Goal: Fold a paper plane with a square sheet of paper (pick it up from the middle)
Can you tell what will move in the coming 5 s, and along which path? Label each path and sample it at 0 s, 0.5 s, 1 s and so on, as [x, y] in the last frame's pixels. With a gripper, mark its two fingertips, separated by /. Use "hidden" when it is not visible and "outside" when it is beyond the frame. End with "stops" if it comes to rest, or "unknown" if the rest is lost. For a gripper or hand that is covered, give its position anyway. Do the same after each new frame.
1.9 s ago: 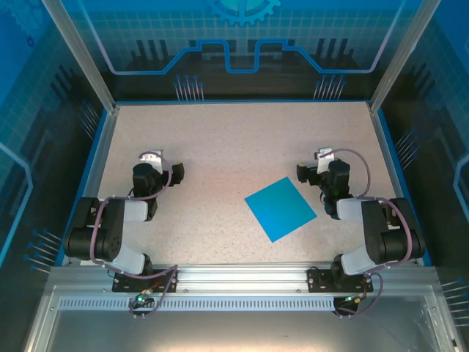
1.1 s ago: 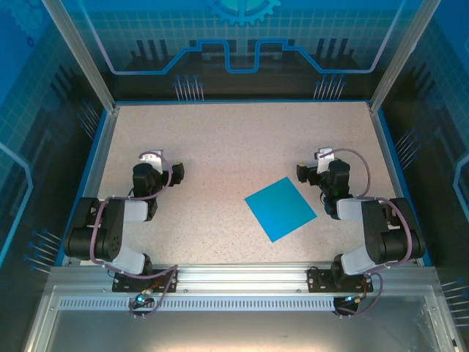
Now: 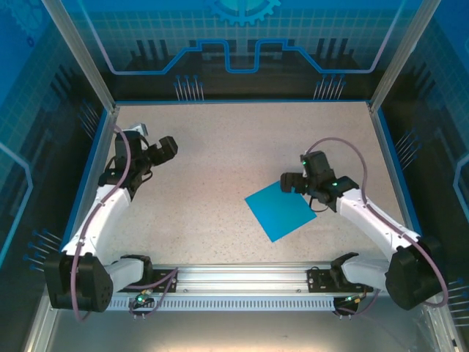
blue square sheet of paper: [281, 209] [281, 209] [277, 208] [268, 207] [265, 206] [261, 205] [261, 205] [260, 204] [252, 201] [235, 191] [241, 198]
robot's left gripper: [148, 153]/[171, 143] [155, 166]/[177, 155] [156, 168]/[178, 157] [156, 169]/[178, 158] [157, 170]/[178, 159] [157, 170]/[178, 159] [157, 171]/[179, 159] [158, 171]/[179, 159] [163, 172]/[182, 160] [206, 189]/[219, 180] [226, 193]/[231, 190]
robot's right gripper: [286, 181]/[312, 182] [266, 206]/[289, 200] [259, 207]/[282, 200] [247, 196]/[270, 192] [245, 192]/[270, 191] [249, 199]/[273, 200] [251, 202]/[274, 203] [254, 201]/[272, 202] [248, 200]/[256, 201] [234, 187]/[237, 188] [241, 196]/[244, 198]

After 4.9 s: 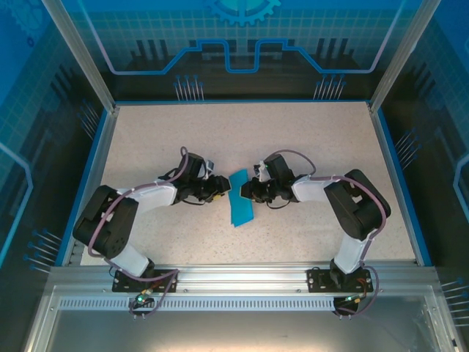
robot's left gripper: [223, 194]/[230, 189] [231, 189]/[233, 188] [230, 193]/[232, 192] [230, 193]/[232, 193] [230, 194]/[234, 192] [230, 188]/[235, 185] [229, 189]/[235, 186] [231, 193]/[235, 191] [232, 194]/[236, 191] [230, 187]/[235, 184] [230, 186]/[235, 184]
robot's right gripper: [240, 195]/[243, 196] [242, 200]/[246, 201] [242, 198]/[250, 201] [241, 198]/[254, 199] [246, 204]/[253, 204] [248, 202]/[255, 202] [248, 203]/[257, 203] [245, 206]/[258, 204] [249, 208]/[258, 206] stops

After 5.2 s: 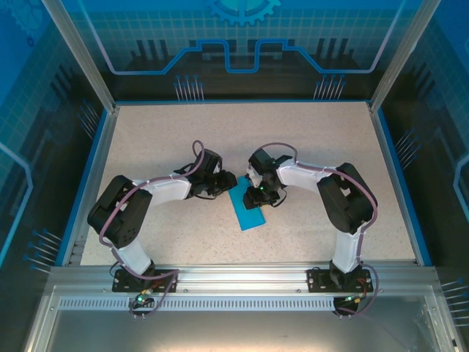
robot's left gripper: [230, 186]/[235, 184] [231, 187]/[235, 185] [234, 191]/[236, 190] [234, 194]/[236, 193] stops
robot's right gripper: [249, 208]/[259, 206] [249, 208]/[259, 206] [249, 209]/[259, 206] [249, 209]/[259, 206] [248, 209]/[259, 206] [245, 193]/[253, 192] [246, 203]/[251, 202] [253, 206]/[257, 206] [251, 208]/[255, 208] [256, 214]/[260, 214] [262, 219]/[266, 219]

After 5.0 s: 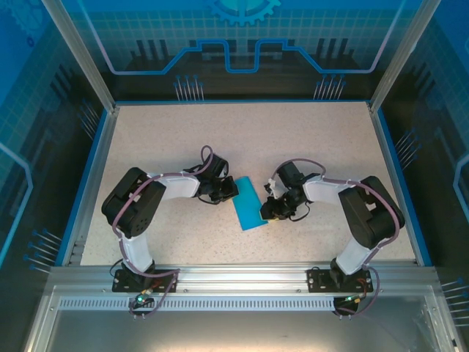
robot's right gripper: [262, 219]/[266, 219] [256, 209]/[260, 209] [258, 219]/[262, 220] [252, 209]/[256, 209] [253, 199]/[256, 199] [248, 183]/[252, 184] [250, 187]/[253, 188] [249, 182]/[252, 183] [251, 182]/[254, 183] [254, 202]/[258, 203] [256, 205]/[259, 206]

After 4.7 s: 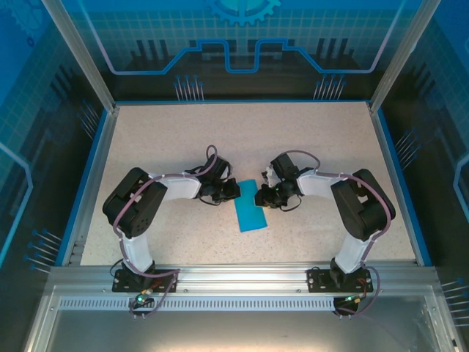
robot's left gripper: [237, 196]/[239, 196] [249, 184]/[252, 183] [255, 185]/[257, 184] [254, 185]/[255, 185] [254, 186]/[255, 186] [254, 186]/[255, 186] [254, 186]/[255, 186] [254, 186]/[255, 186] [254, 186]/[255, 185] [254, 186]/[255, 185] [252, 183]/[259, 181]
robot's right gripper: [256, 205]/[259, 205] [256, 205]/[259, 206] [257, 205]/[259, 206] [256, 205]/[258, 206] [259, 213]/[262, 213] [263, 223]/[266, 223] [259, 208]/[262, 209] [256, 201]/[256, 201] [255, 205]/[257, 205] [264, 225]/[266, 225] [266, 217]/[271, 217]

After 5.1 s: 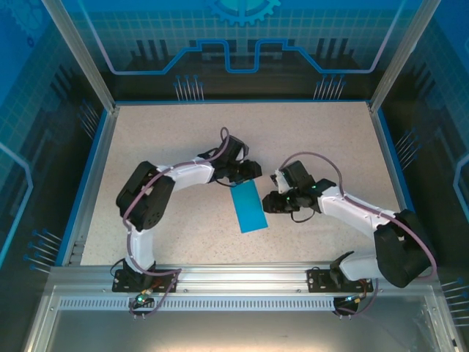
robot's left gripper: [251, 178]/[259, 175] [211, 182]/[224, 174] [203, 195]/[218, 186] [207, 201]/[222, 193] [209, 205]/[225, 197] [209, 205]/[225, 197] [209, 205]/[225, 197] [215, 212]/[231, 204] [222, 218]/[237, 211] [227, 218]/[239, 211] [232, 214]/[240, 210]
robot's right gripper: [264, 208]/[270, 207] [244, 195]/[253, 192] [243, 194]/[253, 192] [246, 185]/[256, 185] [250, 202]/[263, 202] [244, 215]/[255, 214] [243, 192]/[255, 192] [248, 186]/[259, 187] stops

